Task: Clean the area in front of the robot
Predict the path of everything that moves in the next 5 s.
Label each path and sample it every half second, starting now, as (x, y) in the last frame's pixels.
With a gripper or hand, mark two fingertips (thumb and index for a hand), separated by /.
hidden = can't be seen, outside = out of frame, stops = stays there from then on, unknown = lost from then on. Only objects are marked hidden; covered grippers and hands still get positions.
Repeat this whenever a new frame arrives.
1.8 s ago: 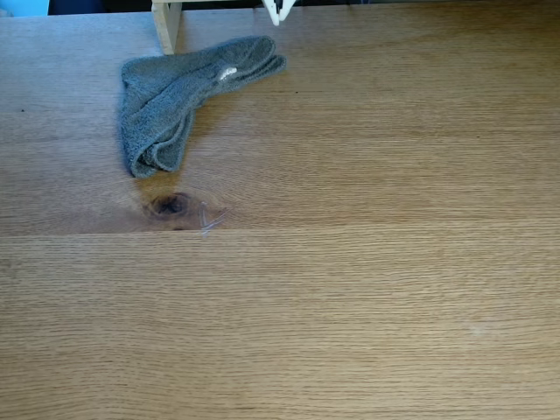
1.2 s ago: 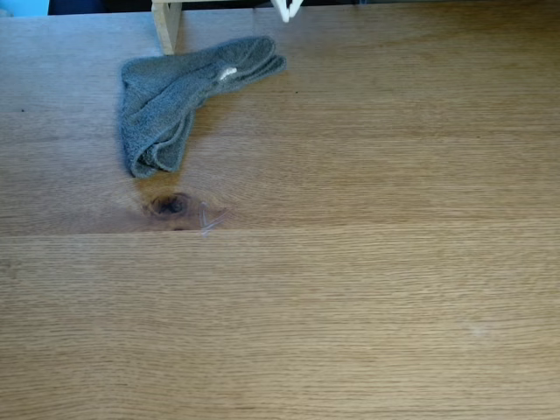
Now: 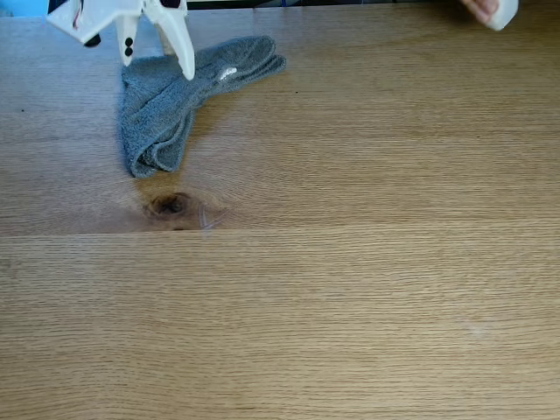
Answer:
grey cloth: (184, 96) (183, 96) (171, 85) (217, 95) (303, 120) (293, 174) (220, 248) (217, 218) (233, 194) (239, 231) (227, 255)
white robot gripper: (127, 65)/(190, 79) (145, 89)/(210, 102) (157, 65)/(185, 72) (203, 77)/(219, 75) (273, 113)/(291, 100) (264, 169)/(286, 155) (201, 238)/(230, 230) (199, 207)/(225, 207) (216, 181)/(242, 186) (220, 217)/(249, 216) (207, 239)/(237, 235)
human hand: (495, 7)/(487, 22) (487, 31)/(477, 51) outside outside outside outside (558, 92)/(558, 131) outside outside outside (558, 101)/(558, 145)

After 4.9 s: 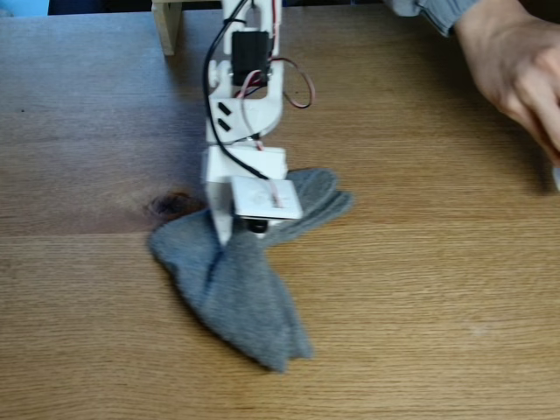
grey cloth: (243, 261) (160, 230) (194, 176) (110, 105) (72, 64) (132, 80) (133, 91) stops
white robot gripper: (223, 246)/(255, 240) (143, 211)/(165, 216) (171, 159)/(193, 165) (92, 76)/(114, 84) (53, 51)/(75, 58) (105, 64)/(135, 73) (118, 61)/(155, 72) (199, 49)/(205, 45) (257, 31)/(262, 26) (272, 22)/(277, 18) (275, 21)/(280, 17)
human hand: (558, 109)/(558, 157) (558, 70)/(554, 94) outside outside outside outside outside outside outside outside outside

